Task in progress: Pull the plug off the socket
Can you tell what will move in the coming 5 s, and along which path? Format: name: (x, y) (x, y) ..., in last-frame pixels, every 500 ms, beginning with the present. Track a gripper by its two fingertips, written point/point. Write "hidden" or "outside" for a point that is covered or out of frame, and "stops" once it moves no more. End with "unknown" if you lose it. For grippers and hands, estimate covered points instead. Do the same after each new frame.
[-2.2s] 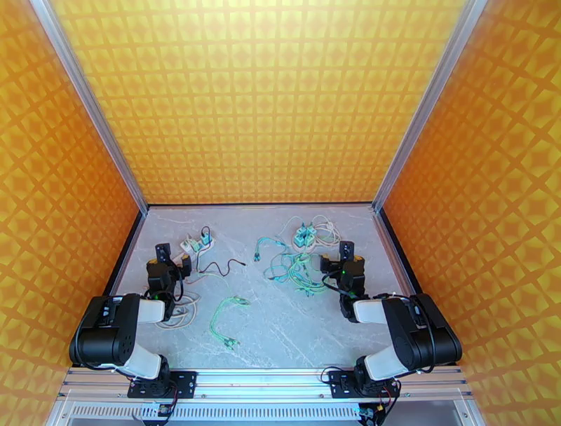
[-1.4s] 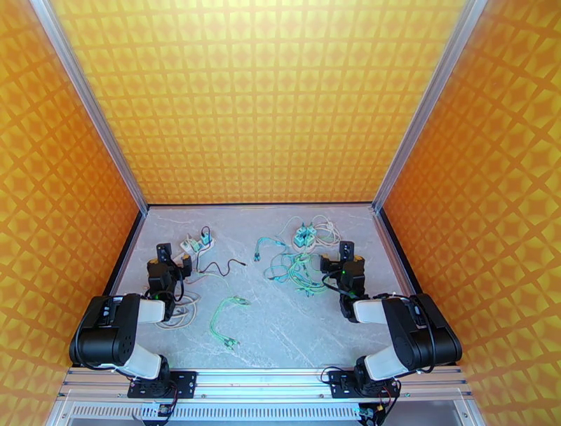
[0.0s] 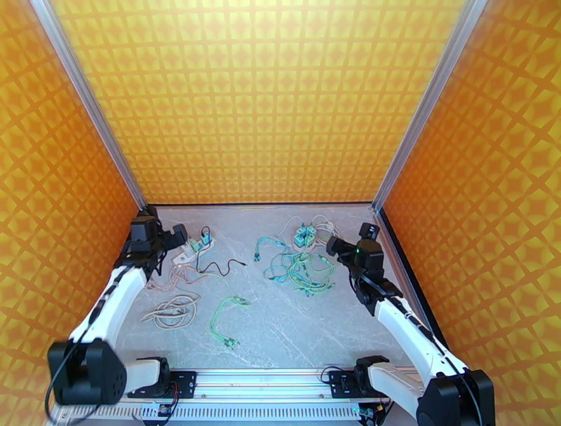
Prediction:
white power strip: (194, 252) (194, 252) (196, 252) (210, 259) (215, 260) (215, 260) (216, 260) (216, 259) (217, 259) (219, 260) (221, 261)
teal plug with black cable: (206, 238) (206, 238) (209, 241) (226, 261) (231, 266) (232, 266) (232, 265) (233, 264) (234, 263) (237, 264) (238, 266)
green plug with pink cable: (195, 245) (195, 245) (198, 247) (213, 263) (217, 267) (218, 267) (218, 266) (219, 265) (220, 265) (223, 266) (224, 268)
left gripper: (158, 241)/(174, 235) (160, 239)/(173, 232) (174, 248)/(184, 242) (195, 255)/(205, 251) (188, 250)/(199, 245) (189, 256)/(199, 249) (193, 266)/(202, 258) (191, 265)/(202, 257) (190, 264)/(202, 256) (191, 262)/(202, 256) (188, 259)/(199, 253)
right gripper: (337, 257)/(354, 245) (330, 259)/(347, 246) (329, 261)/(345, 249) (317, 265)/(332, 251) (299, 268)/(310, 254) (277, 270)/(285, 255) (255, 271)/(259, 255) (255, 271)/(259, 256) (254, 272)/(259, 256) (256, 273)/(260, 257) (250, 270)/(252, 255)

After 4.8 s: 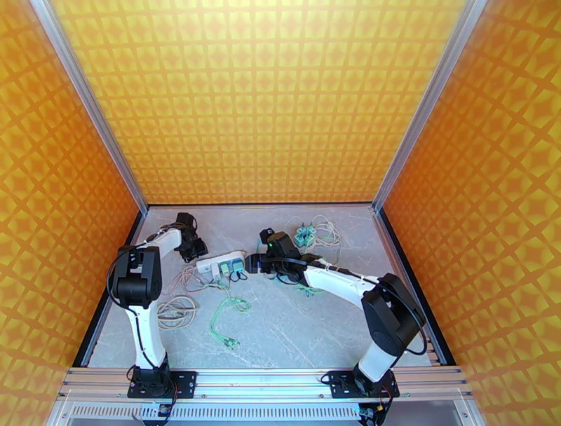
white power strip: (221, 261) (221, 261) (221, 261) (222, 261) (228, 262) (232, 262) stops
green plug with pink cable: (224, 268) (224, 268) (224, 269) (222, 270) (224, 267) (227, 263) (229, 259) (232, 257) stops
left gripper: (191, 262)/(202, 256) (183, 254)/(194, 248) (179, 256)/(191, 249) (179, 259)/(190, 252) (180, 263)/(191, 256) (183, 265)/(195, 258) (191, 265)/(202, 258) (193, 265)/(204, 258) (198, 264)/(209, 257) stops
right gripper: (256, 273)/(260, 257) (242, 265)/(239, 252) (237, 264)/(231, 253) (239, 268)/(237, 257) (243, 271)/(245, 260) (248, 272)/(247, 262) (252, 271)/(246, 261) (258, 271)/(250, 259) (263, 268)/(258, 257) (258, 279)/(255, 264) (254, 276)/(254, 263)

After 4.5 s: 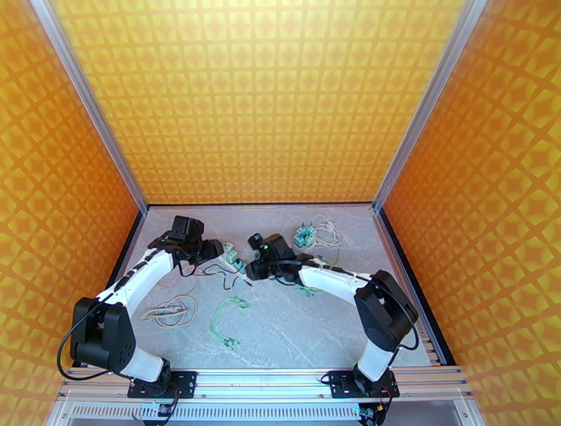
white power strip: (233, 263) (235, 261) (237, 259) (239, 259) (240, 266) (242, 271) stops
teal plug with black cable: (239, 265) (242, 263) (244, 260) (246, 260) (246, 269) (247, 276) stops
green plug with pink cable: (231, 257) (233, 255) (234, 254) (236, 254) (238, 261) (240, 266) hidden hidden hidden hidden hidden
left gripper: (202, 262)/(214, 255) (200, 262)/(212, 255) (198, 262)/(210, 255) (197, 263)/(209, 256) (199, 266)/(212, 259) (211, 271)/(224, 264) (234, 279)/(250, 273) (248, 282)/(266, 279) (242, 280)/(260, 278) (240, 281)/(257, 278) (239, 281)/(253, 278)
right gripper: (258, 279)/(255, 264) (254, 276)/(254, 263) (250, 273)/(254, 263) (247, 273)/(254, 264) (247, 282)/(256, 274) (255, 287)/(263, 276) (276, 282)/(281, 267) (289, 282)/(295, 268) stops

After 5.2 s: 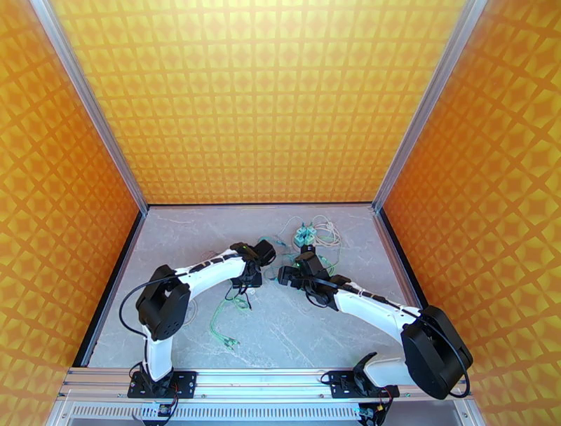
teal plug with black cable: (245, 280) (243, 280) (240, 280) (238, 280) (238, 280) (230, 276) (212, 269) (197, 278) (197, 304) (201, 317) (202, 318)
left gripper: (240, 281)/(252, 279) (237, 281)/(249, 280) (234, 281)/(246, 281) (232, 281)/(245, 281) (232, 281)/(244, 281) (224, 277)/(236, 277) (206, 270)/(218, 269) (191, 279)/(203, 278) (191, 306)/(203, 303) (191, 321)/(209, 314) (193, 317)/(218, 306)
right gripper: (288, 285)/(294, 270) (281, 283)/(286, 268) (274, 280)/(278, 266) (264, 282)/(264, 267) (254, 282)/(252, 269) (250, 281)/(248, 269) (253, 280)/(251, 267) (260, 271)/(259, 257) (264, 261)/(266, 247) stops

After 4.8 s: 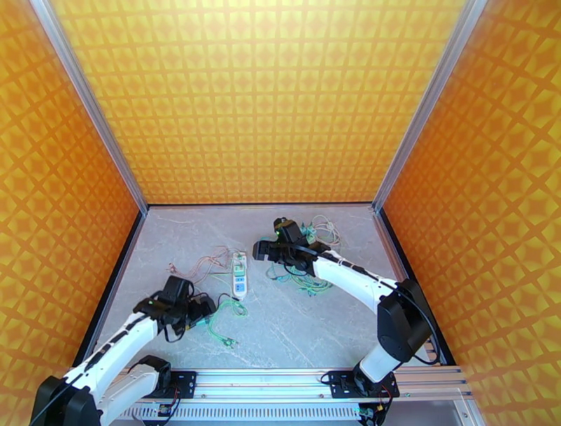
left gripper: (187, 325)/(213, 312) (202, 305)/(225, 296) (216, 286)/(237, 280) (222, 280)/(240, 276) (228, 275)/(244, 272) (234, 270)/(247, 268) (234, 271)/(246, 270) stops
right gripper: (266, 260)/(267, 246) (268, 260)/(271, 245) (271, 259)/(275, 245) (273, 260)/(277, 245) (274, 261)/(279, 246) (276, 262)/(280, 247) (275, 263)/(276, 248) (270, 266)/(263, 251) (264, 267)/(254, 253) (259, 269)/(245, 259) (257, 269)/(245, 259)

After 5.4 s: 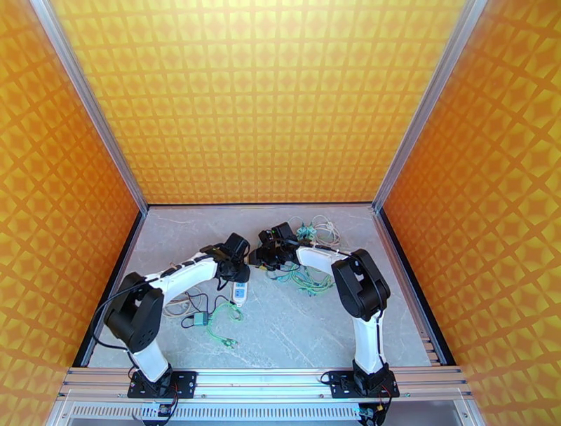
green plug with pink cable: (240, 272) (228, 267) (211, 261) (192, 253) (177, 222) (184, 231) (192, 251) hidden hidden hidden hidden
left gripper: (234, 272)/(246, 272) (222, 268)/(235, 267) (205, 262)/(218, 260) (186, 255)/(198, 252) (172, 224)/(183, 220) (179, 234)/(189, 228) (186, 254)/(197, 247) (197, 258)/(211, 250) (209, 257)/(227, 249) (235, 264)/(253, 262) (234, 264)/(252, 264)
right gripper: (257, 269)/(245, 259) (257, 269)/(245, 259) (259, 268)/(247, 258) (266, 264)/(255, 253) (270, 262)/(262, 250) (272, 263)/(264, 250) (271, 262)/(263, 249) (273, 264)/(265, 251) (276, 266)/(268, 253) (285, 271)/(277, 257) (288, 273)/(280, 259)

